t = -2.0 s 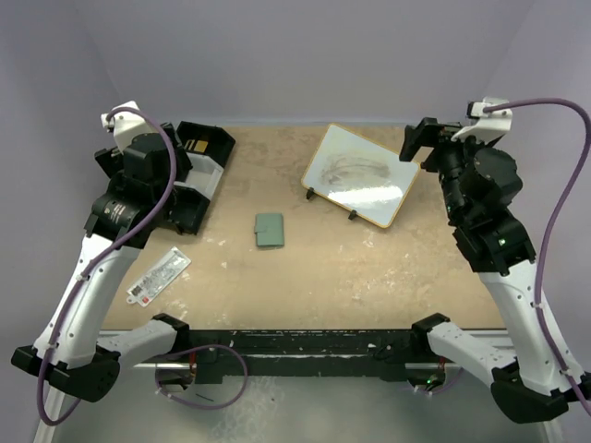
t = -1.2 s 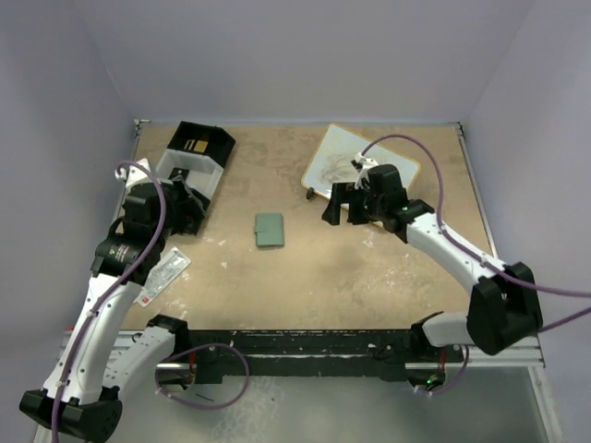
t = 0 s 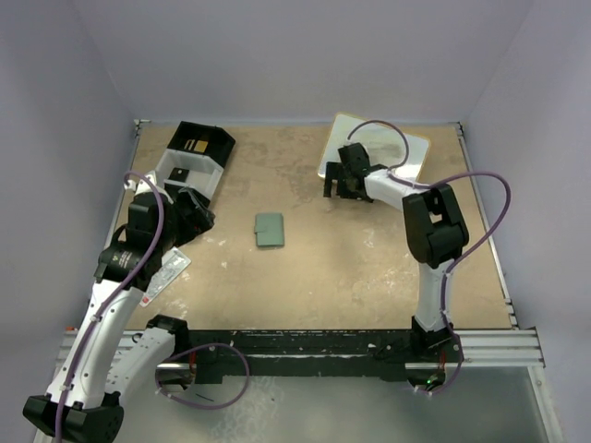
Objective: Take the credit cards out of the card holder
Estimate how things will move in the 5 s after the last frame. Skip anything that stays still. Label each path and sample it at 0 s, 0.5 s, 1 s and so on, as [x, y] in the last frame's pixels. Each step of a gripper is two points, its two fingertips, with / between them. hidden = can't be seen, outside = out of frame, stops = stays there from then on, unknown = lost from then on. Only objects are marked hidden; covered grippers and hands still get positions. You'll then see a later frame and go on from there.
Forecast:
black and white three-compartment tray: [189, 177] [189, 177] [189, 177] [189, 177] [189, 177] [191, 178] [194, 180] [202, 188] [213, 196] [222, 199] [224, 199]
robot's left gripper: [185, 230]/[213, 215] [186, 229]/[213, 215] [185, 223]/[210, 205] [179, 203]/[193, 184] [179, 196]/[192, 178] [184, 202]/[196, 186] [189, 196]/[195, 188] [191, 207]/[196, 202] [204, 215]/[210, 211] [210, 216]/[217, 214] [208, 215]/[215, 213]
robot's right gripper: [330, 194]/[357, 196] [353, 184]/[380, 184] [348, 181]/[375, 181] [346, 194]/[373, 194] [345, 204]/[370, 206] [343, 206]/[368, 209] [341, 207]/[366, 210] [337, 207]/[360, 211] [303, 222]/[327, 223] [271, 228]/[297, 225] [259, 232]/[286, 226]

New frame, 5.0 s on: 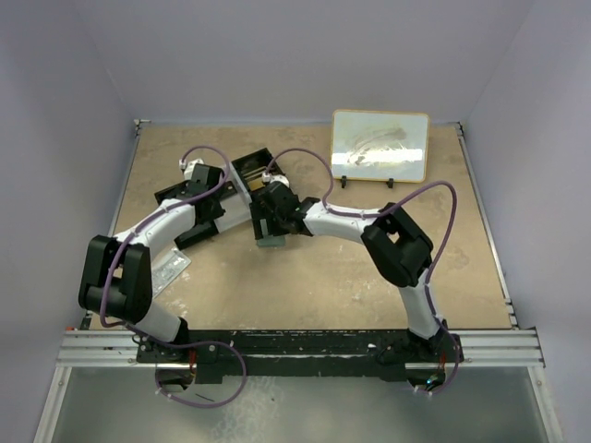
black and white three-compartment tray: [223, 199] [235, 199] [256, 203] [274, 208] stops
green card holder: [270, 230] [307, 250] [326, 269] [338, 283] stops
robot's left gripper: [208, 216]/[215, 213] [216, 214]/[222, 212] [245, 219]/[253, 219] [246, 228]/[259, 228] [232, 212]/[254, 210] [218, 232]/[239, 227] [210, 241]/[230, 234] [206, 243]/[227, 235] stops
robot's right gripper: [259, 232]/[286, 226] [294, 250]/[317, 246] [328, 279]/[351, 281] [324, 285]/[352, 286] [315, 223]/[331, 224] [313, 215]/[319, 214] [312, 208]/[318, 207] [311, 209]/[317, 209] [311, 209]/[317, 208] [310, 203]/[317, 203] [309, 201]/[316, 200]

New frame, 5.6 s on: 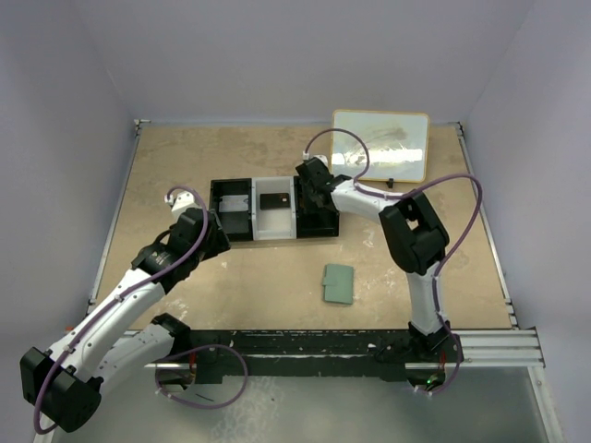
green card holder: [338, 283] [338, 283] [338, 283] [338, 283] [338, 283] [338, 283] [335, 284] [317, 291] [316, 294] [319, 297] [316, 299]
robot's left gripper: [206, 245]/[226, 238] [206, 245]/[226, 238] [205, 247]/[225, 239] [205, 247]/[225, 239] [206, 246]/[226, 239] [203, 246]/[227, 236] [200, 245]/[228, 236] [201, 244]/[229, 234] [221, 252]/[246, 246] [234, 269]/[255, 260] [266, 280]/[285, 273]
robot's right gripper: [310, 208]/[317, 207] [310, 204]/[318, 203] [311, 192]/[321, 190] [320, 207]/[331, 206] [330, 212]/[343, 210] [325, 243]/[350, 243] [323, 271]/[351, 273] [306, 279]/[326, 279] [305, 281]/[331, 283] [305, 286]/[334, 285] [297, 284]/[322, 286]

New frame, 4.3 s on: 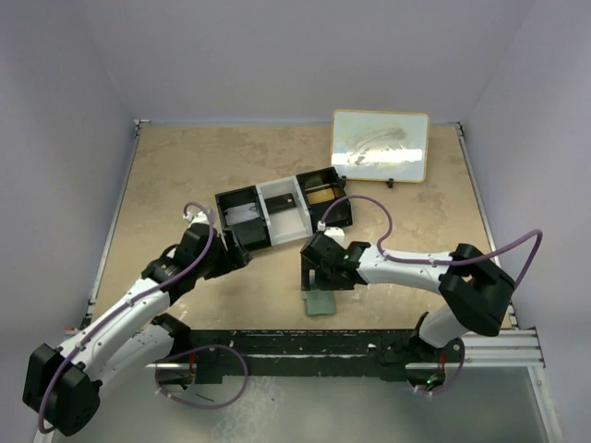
green card holder: [319, 296] [317, 298] [313, 301] [312, 302] [312, 302] [310, 304] [306, 306] [303, 308] [302, 308] [301, 307] [293, 301]
robot's left gripper: [228, 265]/[251, 257] [256, 275]/[274, 267] [276, 288]/[295, 282] [288, 283]/[306, 276] [288, 283]/[306, 276] [290, 284]/[308, 277] [293, 284]/[308, 278] [281, 289]/[299, 283] [286, 303]/[301, 297] [286, 302]/[292, 300] [285, 291]/[286, 291]
robot's right gripper: [306, 287]/[335, 286] [300, 284]/[326, 285] [297, 285]/[322, 288] [300, 290]/[327, 293] [316, 290]/[333, 294] [315, 302]/[324, 305] [307, 304]/[314, 306] [308, 304]/[315, 307] [305, 302]/[313, 305] [304, 302]/[312, 305] [300, 298]/[312, 301]

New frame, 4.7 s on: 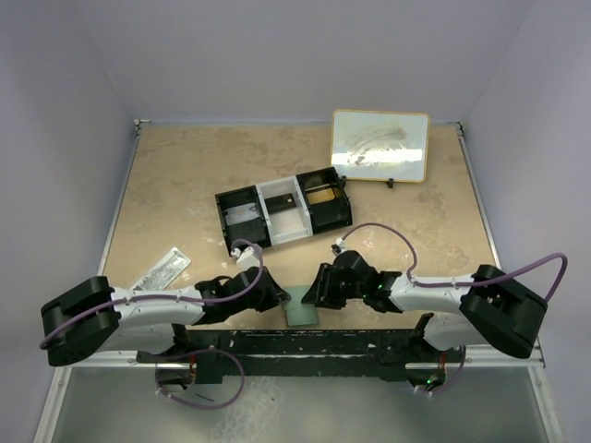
green card holder: [300, 305] [287, 297] [277, 291] [283, 297] [289, 301] stops
robot's left gripper: [288, 297]/[290, 297] [281, 282]/[282, 282] [273, 276]/[275, 276] [290, 284]/[297, 287] [282, 276]/[297, 278] [260, 297]/[276, 295] [265, 302]/[280, 298] [267, 301]/[280, 298] stops
robot's right gripper: [302, 301]/[311, 304] [303, 295]/[319, 299] [317, 285]/[334, 291] [333, 288]/[350, 297] [332, 290]/[345, 297] [304, 287]/[315, 286] [285, 297]/[294, 291] [293, 306]/[304, 298] [290, 301]/[304, 292] [285, 301]/[296, 293] [290, 299]/[295, 295]

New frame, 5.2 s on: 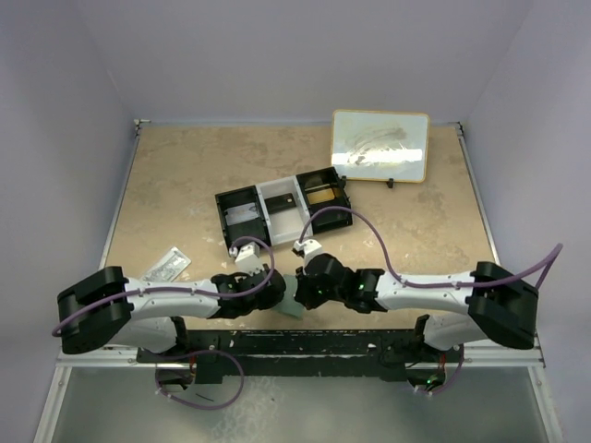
green card holder: [291, 296] [292, 296] [293, 295] [292, 295] [293, 295] [296, 295] [303, 296] [309, 296] [314, 295] [318, 294] [319, 293]
robot's left gripper: [273, 297]/[279, 294] [275, 294]/[281, 292] [275, 294]/[281, 291] [275, 294]/[281, 291] [274, 295]/[279, 292] [274, 294]/[279, 291] [277, 294]/[287, 291] [293, 298]/[306, 297] [300, 297]/[309, 296] stops
robot's right gripper: [295, 297]/[295, 297] [295, 295]/[303, 292] [289, 295]/[301, 288] [292, 295]/[301, 289] [297, 288]/[299, 287] [303, 289]/[305, 289] [312, 291]/[313, 291] [312, 291]/[314, 291] [325, 288]/[326, 288] [331, 295]/[337, 296] [316, 289]/[329, 290]

